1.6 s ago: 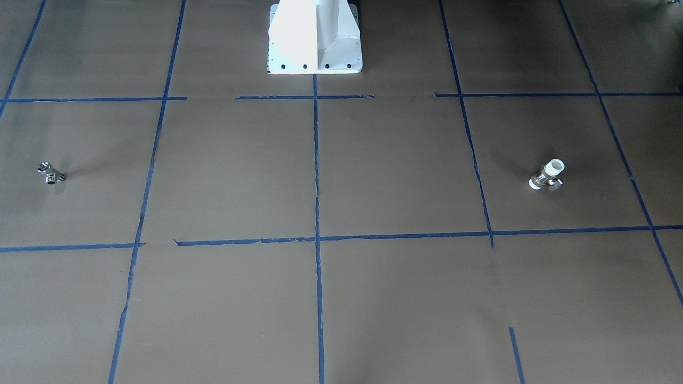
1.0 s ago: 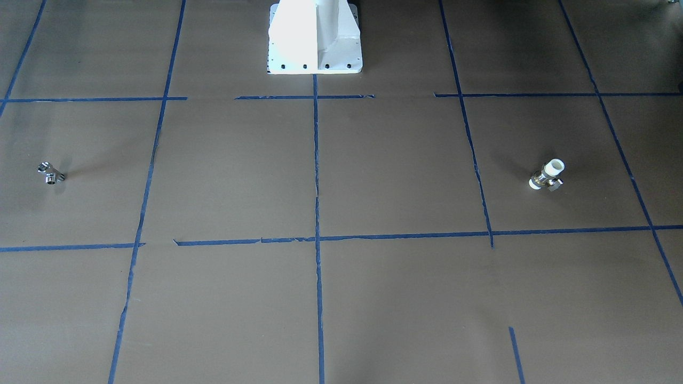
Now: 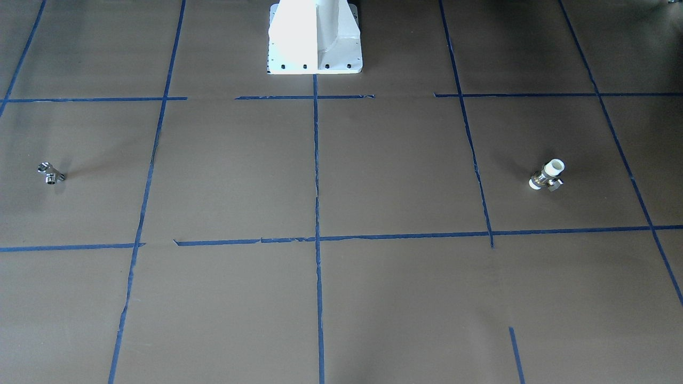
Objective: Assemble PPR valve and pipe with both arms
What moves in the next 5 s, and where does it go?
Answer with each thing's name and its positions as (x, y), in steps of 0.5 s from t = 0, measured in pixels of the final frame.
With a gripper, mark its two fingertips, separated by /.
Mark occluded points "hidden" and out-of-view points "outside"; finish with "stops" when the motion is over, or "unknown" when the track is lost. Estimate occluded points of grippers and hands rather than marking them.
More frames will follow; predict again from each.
white PPR valve: (546, 175) (546, 175) (546, 175) (546, 175) (546, 175) (542, 174) (513, 166) (485, 159) (443, 157) (379, 164) (315, 172)
robot's left gripper: outside (666, 145)/(625, 141) (606, 155)/(568, 154) (579, 160)/(543, 159) (572, 167)/(536, 165) (562, 167)/(540, 167) (555, 166)/(541, 166) (533, 155)/(518, 155) (439, 138)/(425, 140) (356, 146)/(341, 149) (320, 162)/(305, 165)

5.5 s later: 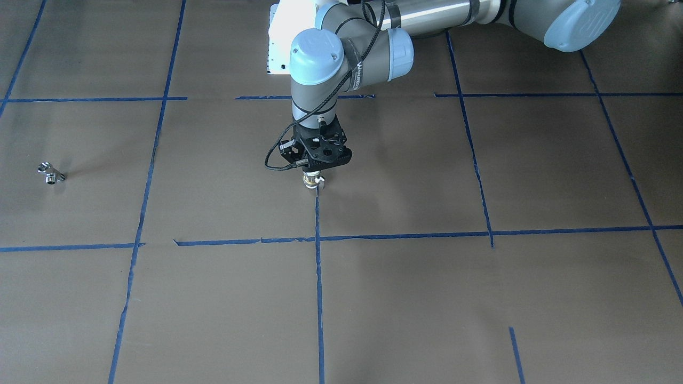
robot's left gripper: (319, 164)/(305, 167) (322, 164)/(308, 168) (328, 163)/(308, 168) (338, 154)/(301, 161) (401, 146)/(362, 145) (512, 159)/(471, 152) (641, 151)/(597, 144) outside outside stops
robot's right gripper: outside outside outside outside outside outside outside outside (10, 170)/outside (43, 174)/(1, 181) (55, 170)/(14, 178)

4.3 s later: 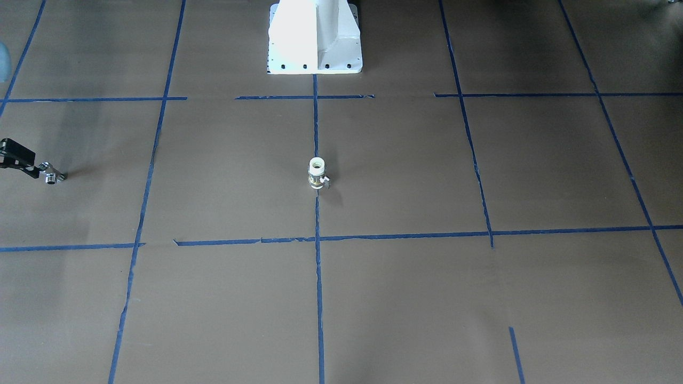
chrome pipe fitting: (51, 173) (51, 173) (51, 173) (51, 173) (51, 173) (51, 173) (55, 175) (93, 187) (185, 181) (247, 166) (296, 147)
robot's right gripper: (37, 174)/outside (52, 171)/(10, 179) (62, 166)/(21, 174) (66, 162)/(25, 170) (64, 164)/(27, 171) (55, 168)/(41, 170) (61, 168)/(49, 170) (101, 182)/(88, 183) (194, 181)/(183, 179) (271, 158)/(260, 153) (305, 145)/(296, 139)

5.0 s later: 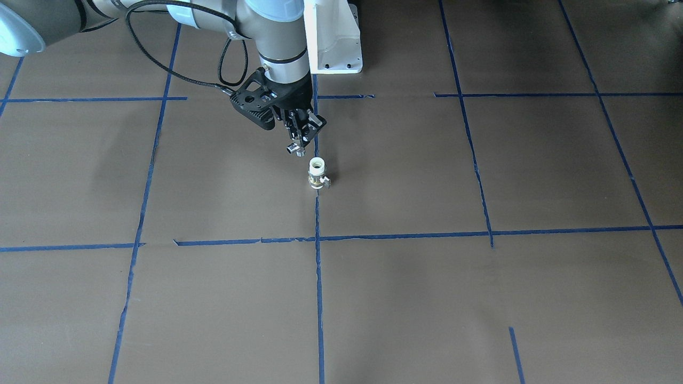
chrome pipe fitting: (298, 146) (304, 150) (310, 154) (315, 157) stops
robot's right gripper: (306, 145)/(297, 139) (320, 152)/(311, 146) (323, 154)/(314, 147) (324, 156)/(315, 149) (324, 155)/(315, 148) (322, 155)/(313, 149) (321, 158)/(312, 151) (322, 160)/(309, 151) (332, 163)/(300, 143) (314, 178)/(277, 160) (236, 222)/(192, 208)

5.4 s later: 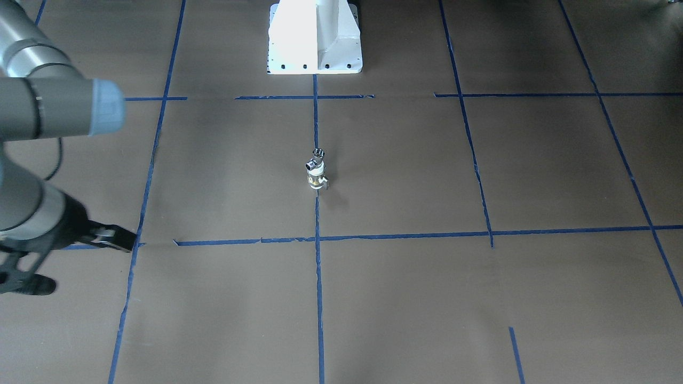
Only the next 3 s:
robot's right gripper: (137, 247)/(87, 238) outside outside outside outside stops

